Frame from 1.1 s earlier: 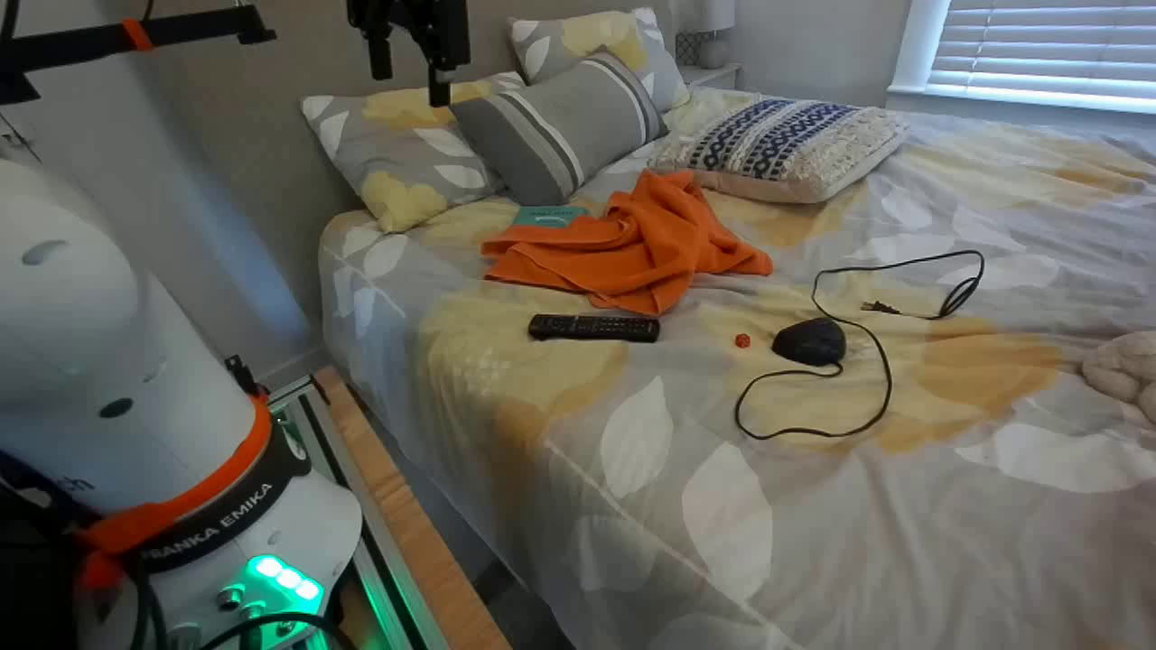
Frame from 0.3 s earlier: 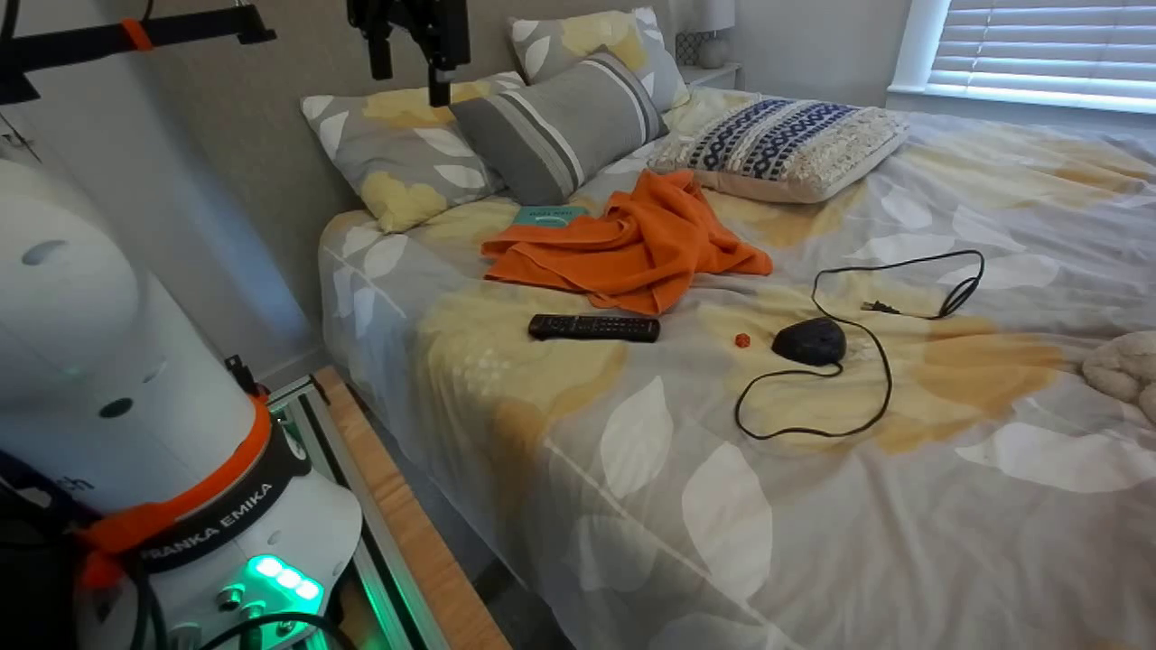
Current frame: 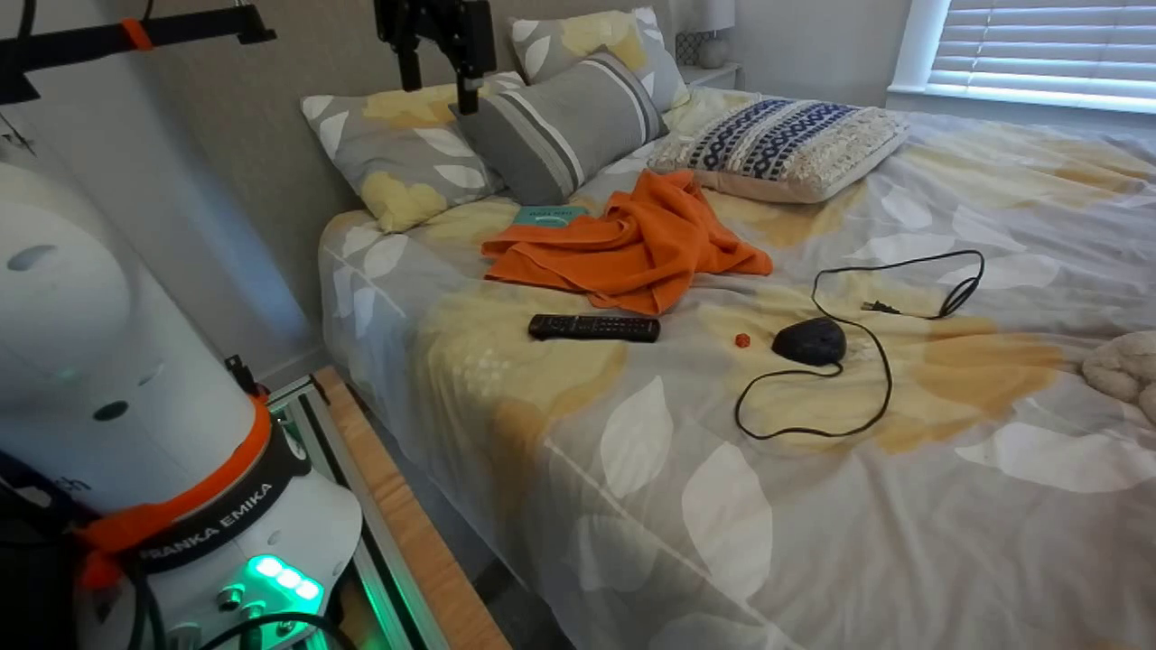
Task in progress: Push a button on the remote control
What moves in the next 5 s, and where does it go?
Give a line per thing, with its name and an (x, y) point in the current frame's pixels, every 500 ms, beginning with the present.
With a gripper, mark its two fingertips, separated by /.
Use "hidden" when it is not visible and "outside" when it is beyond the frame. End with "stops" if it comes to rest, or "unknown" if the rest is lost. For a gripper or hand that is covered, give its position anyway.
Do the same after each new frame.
gripper: (468, 113)/(415, 92) (526, 200)/(479, 186) (563, 251)/(543, 246) (575, 270)/(575, 270) (578, 271)/(578, 271) (575, 287)/(574, 287) (573, 306)/(572, 306) (587, 311)/(586, 310) stops

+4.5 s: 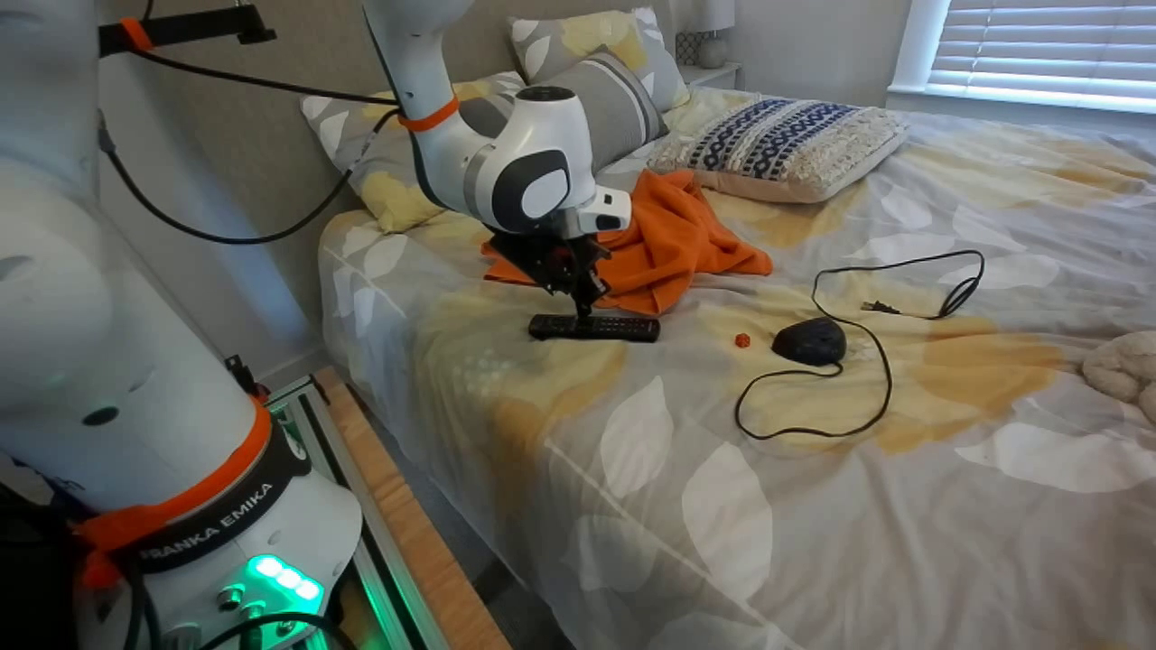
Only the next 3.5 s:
gripper: (584, 313)/(584, 313) (584, 314)/(584, 314) (584, 315)/(584, 315) (585, 318)/(585, 318) (585, 319)/(585, 319) (590, 293)/(590, 293) (586, 262)/(569, 255) (590, 219)/(554, 213)

